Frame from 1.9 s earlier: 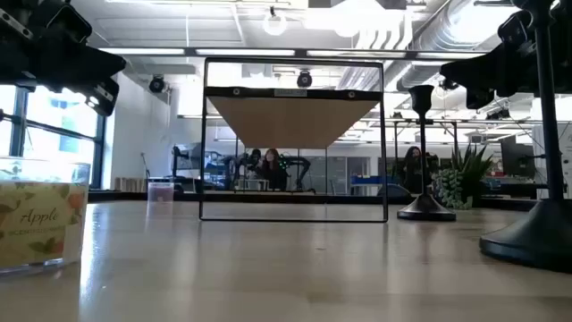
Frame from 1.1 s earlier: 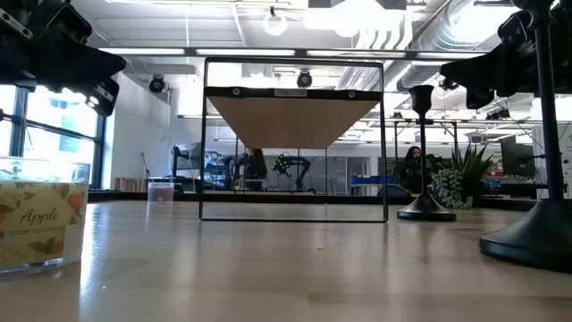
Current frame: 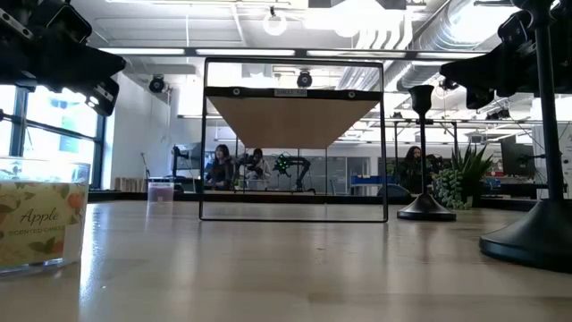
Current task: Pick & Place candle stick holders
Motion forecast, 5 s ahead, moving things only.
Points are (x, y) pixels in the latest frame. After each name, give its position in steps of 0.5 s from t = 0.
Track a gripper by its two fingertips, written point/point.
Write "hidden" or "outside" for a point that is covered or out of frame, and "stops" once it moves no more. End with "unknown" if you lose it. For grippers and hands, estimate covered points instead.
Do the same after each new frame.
robot's left gripper: (123, 65)/(123, 65) (131, 68)/(131, 68) (133, 70)/(133, 70) (143, 76)/(143, 76) (145, 79)/(145, 79) (146, 80)/(146, 80) (148, 80)/(148, 80) (147, 38)/(143, 21) outside outside outside
robot's right gripper: (440, 71)/(440, 71) (440, 71)/(440, 71) (440, 71)/(440, 71) (440, 71)/(440, 71) (441, 62)/(441, 62) (442, 52)/(442, 52) (438, 67)/(436, 71) (441, 48)/(433, 72) (447, 27)/(436, 52) outside/(445, 24) outside/(460, 11)

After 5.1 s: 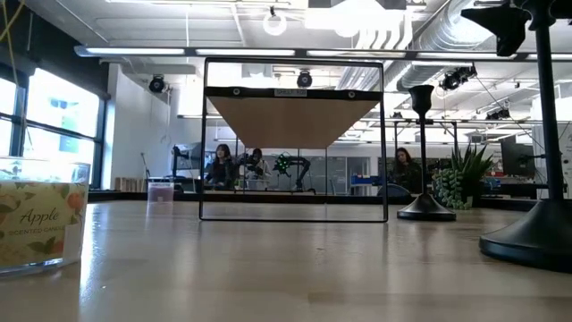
robot's left gripper: outside outside outside outside outside outside outside (159, 21)/(183, 11) (168, 67)/(194, 56) (138, 109)/(167, 103) (147, 141)/(173, 135)
robot's right gripper: outside/(459, 13) outside/(451, 21) outside/(451, 20) outside/(451, 21) outside/(451, 21) outside/(451, 21) outside/(451, 21) outside/(451, 21) outside/(452, 26) stops

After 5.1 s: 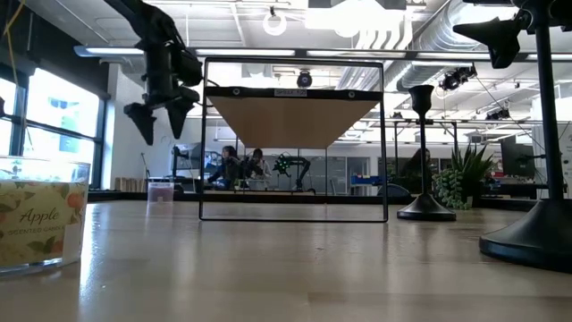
small purple candle in glass jar: (161, 190) (161, 190) (161, 190) (161, 190) (161, 190) (161, 190) (161, 190) (161, 190) (162, 190) (155, 190) (136, 179)
robot's left gripper: (151, 142)/(177, 137) (145, 157)/(171, 153) (156, 164)/(181, 160) (146, 175)/(171, 173) (149, 182)/(174, 180) (148, 181)/(173, 181) (145, 189)/(170, 189) (147, 191)/(173, 191) (152, 191)/(170, 191) (147, 190)/(161, 190) (124, 177)/(135, 178)
robot's right gripper: (461, 2)/(451, 29) (461, 2)/(452, 29) (460, 5)/(451, 31) (460, 5)/(451, 31) (460, 5)/(451, 31) (459, 7)/(451, 32) (459, 9)/(451, 34) (459, 12)/(451, 37) (458, 14)/(451, 38) (457, 15)/(451, 40) (458, 10)/(451, 35)

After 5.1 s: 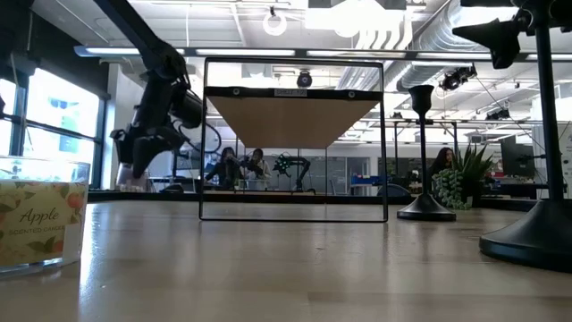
small purple candle in glass jar: (132, 176) (144, 124) (163, 77) (181, 40) (189, 31) (226, 19) (259, 19) (274, 10) (283, 12) (292, 14) (297, 13)
robot's left gripper: (123, 171)/(134, 172) (137, 125)/(145, 122) (166, 67)/(173, 56) (178, 51)/(182, 36) (182, 46)/(186, 29) (225, 26)/(229, 6) (259, 31)/(263, 10) (272, 26)/(275, 3) (279, 25)/(282, 2) (291, 29)/(294, 6) (292, 28)/(295, 6)
robot's right gripper: (459, 5)/(451, 31) outside/(444, 13) outside outside outside outside outside outside/(304, 16) outside/(303, 15) outside/(305, 22) (302, 6)/(299, 30)

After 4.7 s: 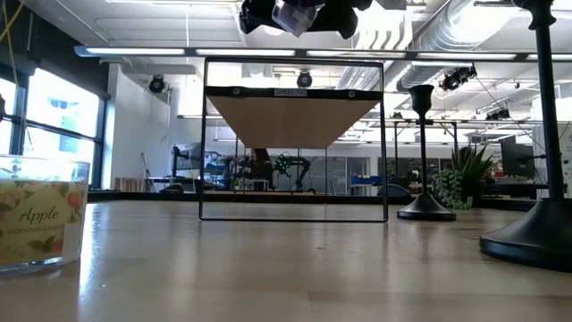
small purple candle in glass jar: (295, 14) (299, 13) (299, 10) (299, 11) (299, 13) (299, 12) (300, 13) (303, 15) (315, 6) hidden hidden
robot's left gripper: (291, 29)/(295, 6) (296, 24)/(299, 1) (295, 24)/(299, 1) (295, 27)/(298, 4) (296, 26)/(299, 3) (295, 27)/(299, 4) (296, 27)/(300, 2) (299, 21)/outside outside outside outside
robot's right gripper: (304, 6)/(302, 29) (300, 9)/(298, 32) (297, 11)/(294, 34) (300, 8)/(297, 31) (298, 17)/(295, 40) (297, 15)/(294, 34) (298, 17)/(295, 35) (302, 21)/(299, 39) (310, 10)/(307, 27) outside outside

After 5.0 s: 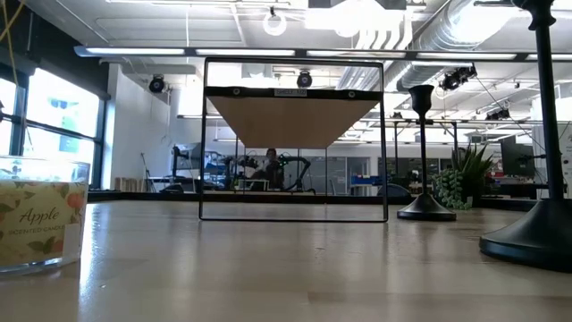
small purple candle in glass jar: hidden hidden hidden hidden hidden hidden (313, 55) (312, 72) (312, 85) hidden hidden
robot's right gripper: outside outside outside outside outside (307, 6)/(301, 20) (307, 46)/(303, 60) (308, 72)/(306, 86) (305, 96)/(305, 106) (308, 117)/(310, 125) (308, 121)/(311, 128)

